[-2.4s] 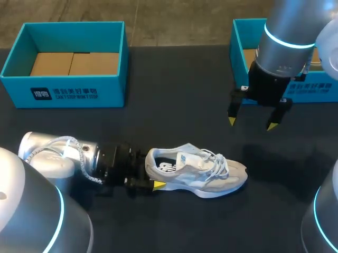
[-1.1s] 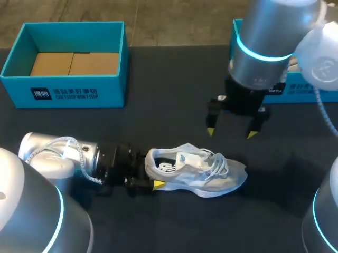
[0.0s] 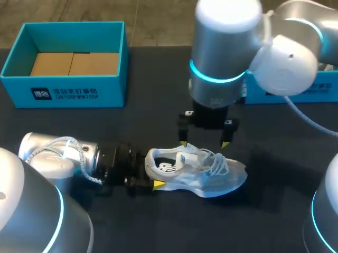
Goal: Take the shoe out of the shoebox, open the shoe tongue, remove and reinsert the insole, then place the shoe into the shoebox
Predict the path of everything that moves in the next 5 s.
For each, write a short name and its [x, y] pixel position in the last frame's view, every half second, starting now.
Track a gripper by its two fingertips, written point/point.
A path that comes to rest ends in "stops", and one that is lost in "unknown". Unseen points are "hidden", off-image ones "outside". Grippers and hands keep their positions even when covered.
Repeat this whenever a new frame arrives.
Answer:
robot's right gripper: [187, 145]/[219, 146] [166, 154]/[198, 153] [164, 155]/[195, 153] [166, 160]/[196, 155] [169, 162]/[198, 156] [172, 163]/[200, 156] [176, 162]/[204, 155] [181, 162]/[209, 156] [187, 157]/[216, 152] [186, 158]/[215, 154] [183, 164]/[207, 161]

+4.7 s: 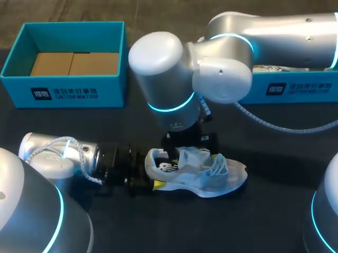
robot's right gripper: [182, 162]/[211, 158] [187, 163]/[206, 161] [198, 158]/[200, 158] [210, 154]/[211, 154] [223, 153]/[223, 154] [232, 157]/[233, 158] [234, 161]/[240, 163] [222, 152]/[240, 160] [213, 147]/[228, 148] [196, 141]/[196, 141] [186, 142]/[186, 142]

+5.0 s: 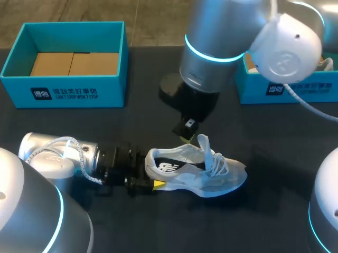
robot's right gripper: [186, 142]/[186, 142] [180, 149]/[180, 149] [175, 150]/[175, 150] [175, 150]/[175, 150] [172, 162]/[172, 162] [171, 158]/[171, 158] [174, 158]/[174, 158] [179, 161]/[179, 161] [189, 162]/[189, 162] [197, 166]/[198, 162] [195, 173]/[197, 164]

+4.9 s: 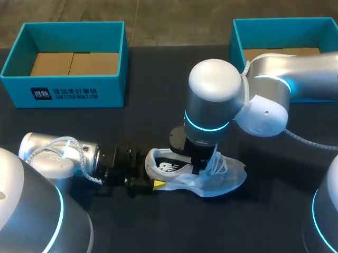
robot's right gripper: [196, 172]/[198, 163] [195, 177]/[196, 170] [195, 179]/[195, 178] [195, 177]/[195, 176] [197, 173]/[197, 172] [200, 171]/[200, 170] [201, 170]/[201, 169] [201, 170]/[201, 169] [195, 169]/[196, 162] [193, 166]/[194, 155] [186, 156]/[187, 146]

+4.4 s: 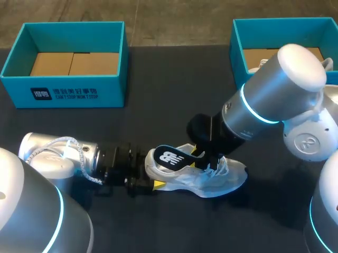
black insole with white logo: [195, 169] [194, 169] [194, 169] [194, 169] [194, 169] [194, 169] [194, 169] [194, 169] [191, 167] [189, 166] [189, 166]
robot's right gripper: [193, 168]/[194, 157] [188, 158]/[189, 149] [179, 154]/[179, 145] [172, 149]/[172, 141] [175, 146]/[174, 139] [177, 149]/[176, 143] [174, 149]/[173, 145] [173, 154]/[172, 151] [168, 150]/[168, 149] [166, 146]/[166, 146] [171, 151]/[168, 149]

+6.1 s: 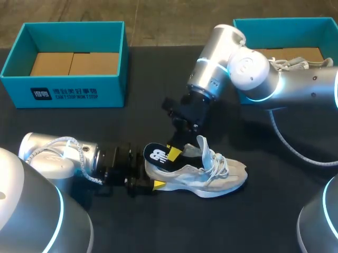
black insole with white logo: [189, 167] [189, 166] [185, 156] [183, 153] [182, 143] [181, 123] [181, 104] [186, 83] [201, 72] [214, 68] [220, 63]
robot's right gripper: [170, 161]/[168, 160] [169, 159]/[168, 159] [166, 140]/[166, 140] [168, 138]/[168, 138] [160, 123]/[160, 122] [167, 90]/[166, 90] [177, 86]/[177, 86] [177, 60]/[176, 60] [203, 49]/[202, 49] [208, 46]/[208, 46] [232, 46]/[232, 46]

